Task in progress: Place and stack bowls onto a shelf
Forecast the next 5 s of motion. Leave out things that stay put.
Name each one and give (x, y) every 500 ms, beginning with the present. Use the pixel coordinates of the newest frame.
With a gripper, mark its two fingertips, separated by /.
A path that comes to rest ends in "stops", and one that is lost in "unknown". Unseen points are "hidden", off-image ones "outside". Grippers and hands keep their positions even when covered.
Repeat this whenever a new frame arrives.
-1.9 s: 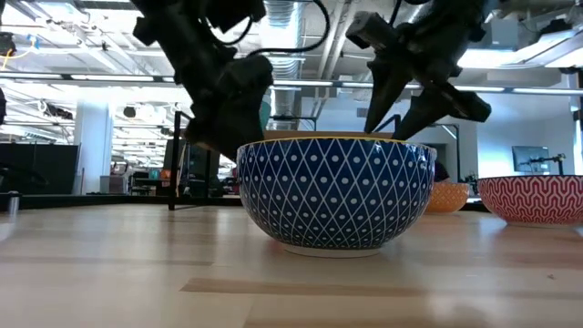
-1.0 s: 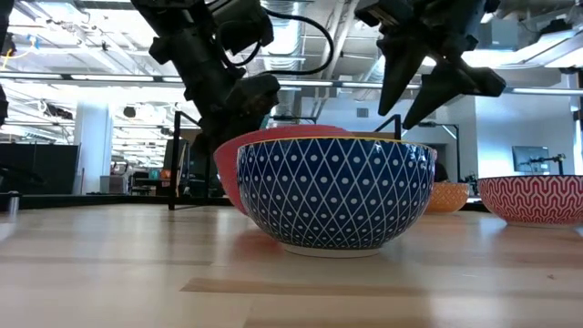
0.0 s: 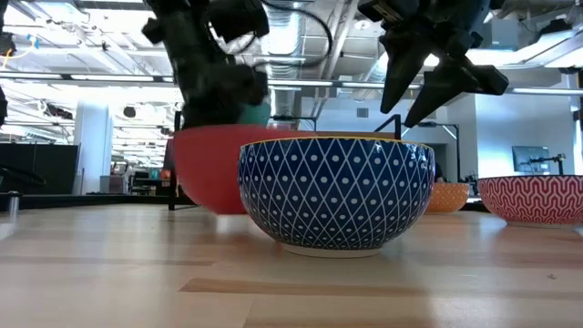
plain red bowl: (246, 169) (227, 71) (236, 68) (237, 91) stops
robot's left gripper: (233, 173)/(233, 173) (220, 55)/(220, 55) (224, 67)/(224, 67) (224, 91)/(224, 91) (219, 90)/(222, 88) (243, 62)/(247, 59) (239, 89)/(242, 87) (241, 84)/(244, 82) (242, 59)/(245, 55) (238, 32)/(240, 25) (224, 29)/(226, 19)
robot's right gripper: (387, 111)/(409, 126) (364, 104)/(382, 118) (352, 100)/(369, 113) (353, 102)/(371, 116) (351, 105)/(368, 118) (345, 101)/(362, 114) (324, 82)/(340, 98) (323, 70)/(337, 86) (373, 88)/(389, 100) (479, 109)/(493, 112) (536, 154)/(548, 151)

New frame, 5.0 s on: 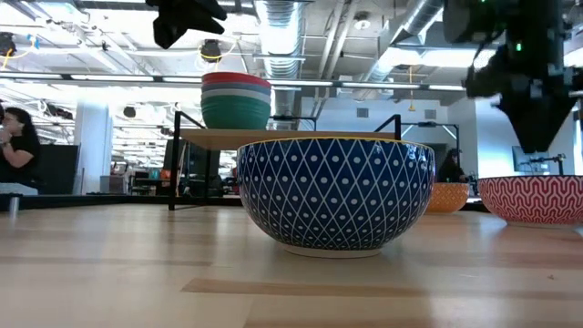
red and white patterned bowl: (538, 200) (538, 200) (525, 200) (488, 200) (440, 198) (403, 197) hidden hidden hidden hidden (359, 103)
robot's left gripper: (224, 29)/(226, 19) (230, 4)/outside (228, 1)/outside (219, 25)/(221, 10) (253, 65)/(259, 50) (295, 120)/(303, 111) (311, 163)/(321, 155) (318, 190)/(331, 184) (319, 195)/(321, 195) (321, 188)/(321, 187) (349, 115)/(349, 115)
robot's right gripper: (536, 154)/(548, 151) (536, 196)/(551, 193) (541, 210)/(552, 209) (508, 208)/(521, 210) (467, 187)/(479, 192) (407, 180)/(418, 185) (412, 135)/(423, 141) (422, 135)/(433, 141) (424, 136)/(434, 142) (399, 121)/(409, 128) (403, 96)/(423, 113)

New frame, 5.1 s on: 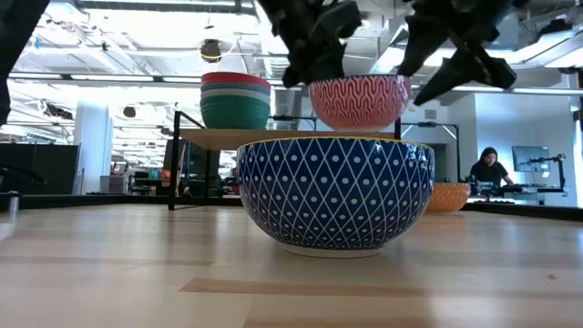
red and white patterned bowl: (359, 103) (345, 63) (334, 76) (330, 112) (329, 116) (328, 120) stops
orange patterned bowl: (440, 198) (440, 198) (440, 198) (440, 198) (440, 198) (440, 198) (440, 198) (442, 198) (437, 198) (445, 196) (462, 168)
robot's left gripper: (347, 105)/(347, 105) (334, 56)/(334, 56) (326, 72)/(326, 72) (319, 113)/(319, 113) (317, 120)/(318, 120) (309, 108)/(317, 107) (309, 62)/(316, 55) (295, 52)/(302, 43) (250, 44)/(257, 34) (222, 47)/(228, 38) (219, 25)/(224, 15)
robot's right gripper: (402, 88)/(422, 105) (392, 36)/(407, 55) (380, 28)/(392, 46) (377, 30)/(389, 47) (376, 35)/(388, 51) (390, 65)/(404, 77) (451, 140)/(465, 144) (461, 184)/(476, 188) (457, 210)/(470, 213) (460, 203)/(465, 204) (472, 188)/(478, 190)

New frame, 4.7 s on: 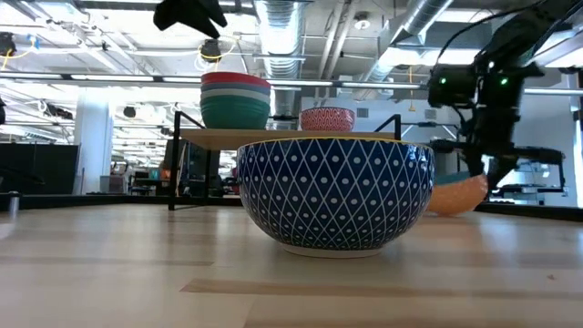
orange patterned bowl: (455, 195) (467, 150) (468, 107) (427, 56) (361, 47) (333, 92) (327, 110) (331, 110) stops
robot's left gripper: (219, 36)/(225, 26) (222, 19)/(226, 6) outside outside (240, 13)/outside (240, 40)/(247, 28) (235, 49)/(241, 39) (234, 50)/(240, 40) (233, 53)/(238, 42) (233, 53)/(239, 42) (226, 56)/(232, 44)
robot's right gripper: (475, 199)/(481, 200) (481, 176)/(486, 178) (478, 135)/(483, 139) (439, 98)/(443, 103) (369, 70)/(372, 74) (346, 104)/(349, 106) (340, 118)/(344, 120) (343, 114)/(352, 120) (349, 98)/(361, 106) (348, 102)/(360, 110) (357, 82)/(369, 90)

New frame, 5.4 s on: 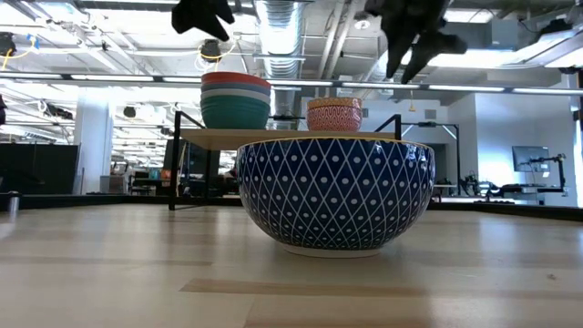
black and white patterned bowl: hidden hidden hidden hidden hidden hidden (564, 127) (473, 74) (376, 74) (333, 86) (334, 97)
robot's left gripper: (227, 40)/(232, 24) (229, 19)/outside (228, 19)/outside (235, 8)/outside (235, 11)/outside (232, 27)/(233, 2) (229, 22)/outside (228, 18)/outside (226, 25)/(230, 7) (216, 38)/(219, 23) (213, 46)/(216, 34)
robot's right gripper: (392, 78)/(407, 85) (478, 82)/(489, 92) outside outside outside outside outside (428, 60)/(429, 61) (369, 74)/(370, 75) (350, 95)/(351, 95) (353, 100)/(356, 101)

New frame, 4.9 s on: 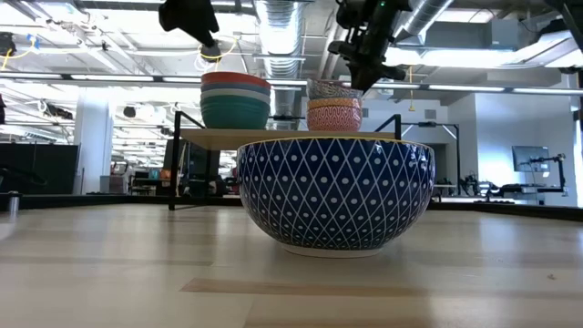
blue diamond-patterned bowl: (336, 196) (336, 196) (336, 196) (336, 196) (336, 196) (336, 196) (336, 196) (336, 196) (336, 196) (335, 195) (347, 160)
robot's left gripper: (212, 45)/(216, 32) (211, 49)/(215, 36) (211, 50)/(215, 37) (199, 40)/(204, 28) (197, 37)/(202, 25) (193, 37)/(198, 25) (193, 36)/(198, 25) (195, 27)/(200, 13) (189, 9)/outside (206, 24)/outside (209, 24)/outside
robot's right gripper: (354, 100)/(356, 101) (348, 88)/(357, 93) (309, 60)/(314, 65) (304, 83)/(307, 86) (302, 90)/(305, 92) (299, 95)/(302, 97) (309, 51)/(312, 54) (329, 51)/(334, 54) (368, 81)/(381, 90) (371, 111)/(393, 130) (378, 173)/(401, 188)

